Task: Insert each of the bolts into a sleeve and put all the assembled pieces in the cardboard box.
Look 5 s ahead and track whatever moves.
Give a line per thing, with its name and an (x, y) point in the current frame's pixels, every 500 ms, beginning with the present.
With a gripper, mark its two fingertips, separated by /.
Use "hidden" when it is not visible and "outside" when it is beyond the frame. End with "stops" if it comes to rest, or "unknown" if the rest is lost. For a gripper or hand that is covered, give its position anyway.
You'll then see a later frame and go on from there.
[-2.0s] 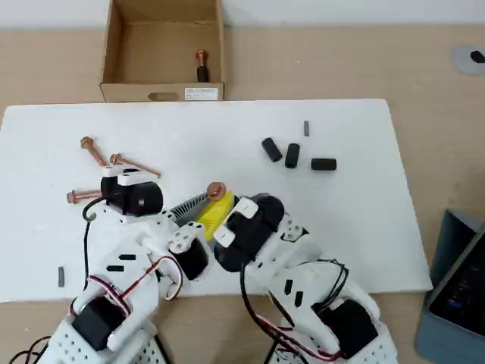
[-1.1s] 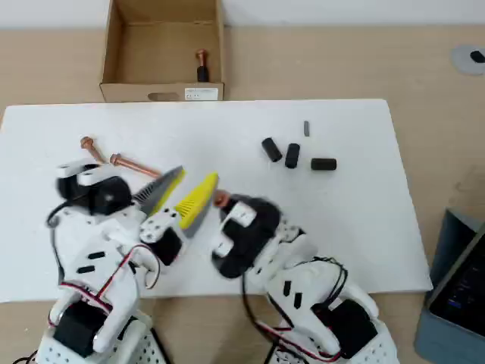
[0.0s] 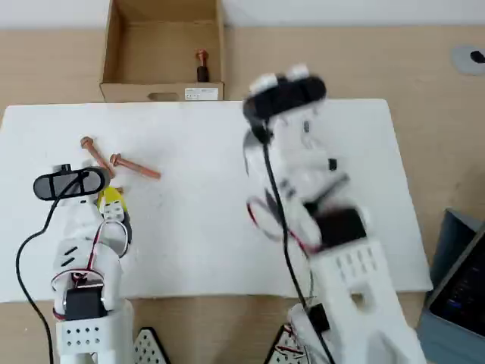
copper bolt with black sleeve: (202, 66) hidden hidden hidden hidden (213, 66) stops
left gripper: (99, 190)/(108, 187) (101, 195)/(110, 194) (103, 201)/(111, 200) stops
right gripper: (251, 131)/(263, 127) (223, 104)/(235, 98) (196, 77)/(206, 70) (187, 81)/(198, 74) (183, 83)/(204, 72) (182, 82)/(208, 71) (210, 86)/(233, 75) (238, 89)/(259, 80) (249, 108)/(271, 98) (257, 130)/(279, 120) (263, 148)/(284, 138)

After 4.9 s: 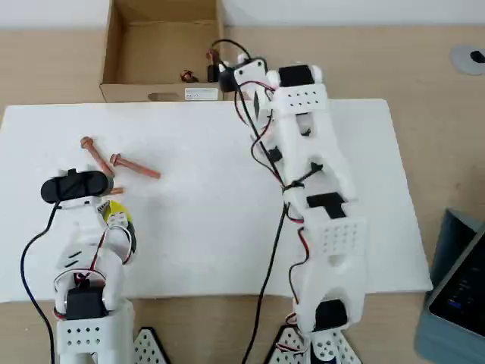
black sleeve: (271, 149) (270, 150) (270, 149) (270, 130) hidden hidden (346, 198) (363, 206) stops
left gripper: (103, 202)/(111, 201) (103, 202)/(111, 201) (103, 202)/(111, 201) (103, 202)/(111, 201) (103, 202)/(111, 201) (96, 200)/(105, 199) (81, 191)/(92, 189) (74, 166)/(89, 162) (73, 157)/(90, 151) (74, 158)/(90, 150) (79, 155)/(92, 149)
right gripper: (263, 147)/(285, 137) (263, 150)/(281, 141) (263, 151)/(276, 144) (263, 131)/(277, 125) (289, 128)/(303, 125) (322, 168)/(336, 167) (339, 199)/(353, 199) (356, 206)/(369, 209) stops

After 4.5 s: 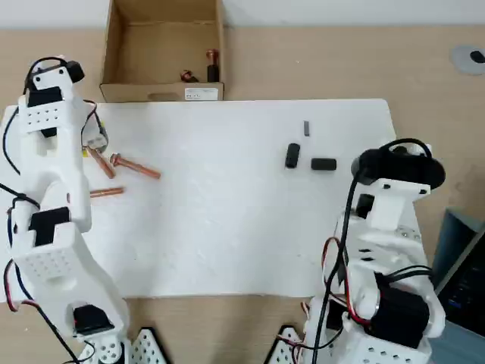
copper bolt: (98, 157) (95, 159) (95, 160) (102, 168) (127, 147) (143, 175) (155, 215) (156, 212) (158, 199) (182, 175) (203, 181)
black sleeve: (365, 206) (365, 206) (365, 206) (366, 202) (368, 198) (358, 199) (345, 200) (318, 206) hidden (244, 209) (230, 205)
copper bolt: (95, 194) (95, 194) (95, 194) (96, 196) (96, 210) hidden hidden (96, 214) stops
left gripper: (74, 158)/(90, 150) (79, 155)/(92, 149) (86, 153)/(97, 149) (90, 157)/(102, 152) (116, 133)/(129, 130) (132, 160)/(146, 156) (146, 199)/(161, 196) (145, 198)/(159, 196) (144, 188)/(159, 185) (164, 168)/(181, 163) (182, 171)/(200, 167)
right gripper: (358, 206)/(371, 209) (358, 206)/(371, 209) (358, 206)/(371, 209) (359, 202)/(373, 206) (361, 199)/(375, 201) (351, 199)/(365, 201) (338, 201)/(352, 202) (311, 209)/(325, 206) (279, 212)/(290, 205) (248, 215)/(257, 205) (229, 213)/(238, 201)

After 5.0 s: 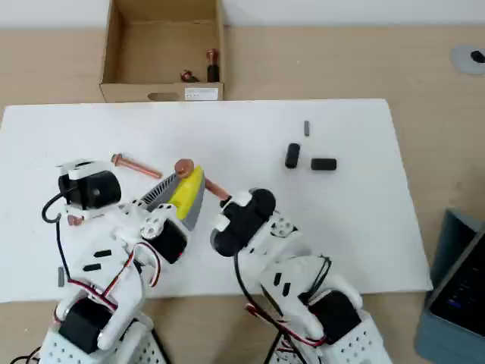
copper bolt: (203, 181) (200, 180) (198, 177) (206, 187) (211, 195) (213, 200) (211, 201) (212, 200) (226, 190) (258, 169) hidden
black sleeve: (230, 206) (230, 202) (229, 202) (226, 202) (223, 202) (220, 204) (215, 203) (216, 202) (229, 193) (260, 173) hidden
left gripper: (182, 171)/(200, 167) (177, 170)/(195, 166) (176, 168)/(194, 163) (188, 180)/(205, 175) (194, 188)/(216, 185) (196, 193)/(227, 192) (193, 195)/(233, 196) (189, 187)/(223, 190) (159, 167)/(168, 170) (112, 182)/(119, 182) (100, 197)/(107, 196)
right gripper: (229, 213)/(238, 202) (228, 209)/(237, 198) (228, 209)/(237, 198) (223, 209)/(232, 197) (220, 209)/(228, 196) (217, 209)/(225, 196) (212, 208)/(221, 196) (213, 208)/(222, 195) (224, 199)/(234, 187) (254, 178)/(267, 171) (250, 139)/(263, 133)

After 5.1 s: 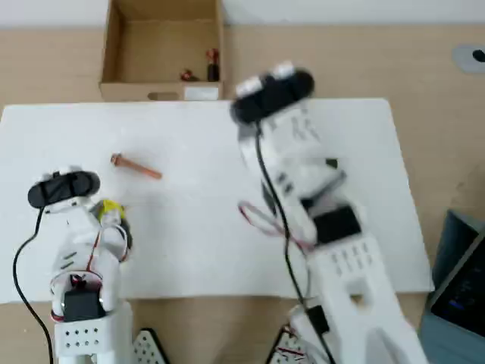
right gripper: (246, 127)/(258, 121) (227, 90)/(239, 83) (204, 79)/(216, 72) (193, 77)/(204, 70) (191, 77)/(207, 68) (189, 76)/(211, 64) (209, 82)/(231, 71) (234, 90)/(256, 80) (293, 108)/(316, 104) (314, 132)/(337, 132) (306, 147)/(329, 146)

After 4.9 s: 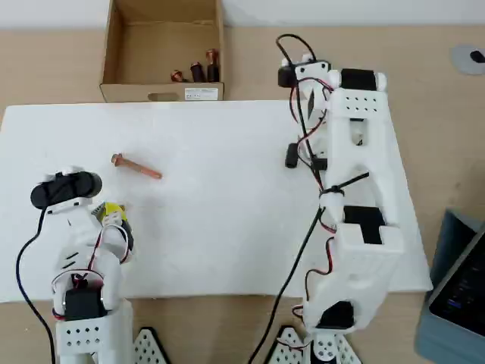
black sleeve: (293, 155) (293, 155) (289, 156) (290, 157) (284, 140) (286, 133) hidden (349, 182) (360, 192) (368, 199) (368, 199)
left gripper: (102, 203)/(109, 202) (102, 203)/(109, 202) (102, 203)/(109, 202) (102, 203)/(109, 202) (102, 203)/(109, 202) (102, 203)/(109, 202) (102, 204)/(109, 203) (98, 199)/(107, 197) (92, 187)/(104, 181) (88, 176)/(105, 163) (95, 168)/(112, 161)
right gripper: (311, 146)/(334, 146) (286, 147)/(310, 145) (281, 155)/(301, 154) (283, 155)/(297, 154) (277, 138)/(291, 136) (290, 135)/(304, 132) (320, 155)/(333, 153) (342, 180)/(356, 181) (353, 190)/(367, 193) (361, 197)/(374, 201) (361, 197)/(374, 201)

